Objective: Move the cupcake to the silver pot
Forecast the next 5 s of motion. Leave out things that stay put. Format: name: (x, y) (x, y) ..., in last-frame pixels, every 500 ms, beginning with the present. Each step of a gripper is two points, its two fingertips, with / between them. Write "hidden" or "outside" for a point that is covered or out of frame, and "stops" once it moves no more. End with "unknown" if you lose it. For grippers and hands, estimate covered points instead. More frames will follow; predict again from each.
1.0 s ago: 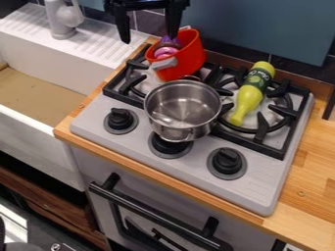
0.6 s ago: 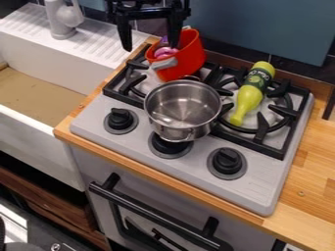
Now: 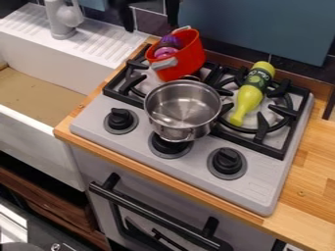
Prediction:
purple cupcake: (167, 49) (167, 49) (167, 49) (167, 49) (168, 49) (169, 48) (170, 47) (171, 41) (167, 16) (157, 32) (165, 59)
black robot gripper: (130, 31)/(173, 27) (144, 37)/(185, 32) (153, 47)/(192, 42) (152, 49)/(191, 44) (151, 52)/(188, 47) (152, 53)/(187, 48) (154, 51)/(188, 46) (153, 44)/(188, 40) (146, 18)/(183, 14) (133, 34)/(176, 31) (142, 59)/(183, 59)

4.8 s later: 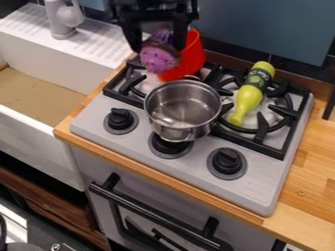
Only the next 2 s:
purple cupcake: (160, 52) (171, 69) (174, 79) (177, 90) (179, 96)
black robot gripper: (137, 52)/(179, 50) (147, 65)/(187, 67) (147, 64)/(190, 66) (147, 63)/(193, 65) (147, 63)/(195, 64)

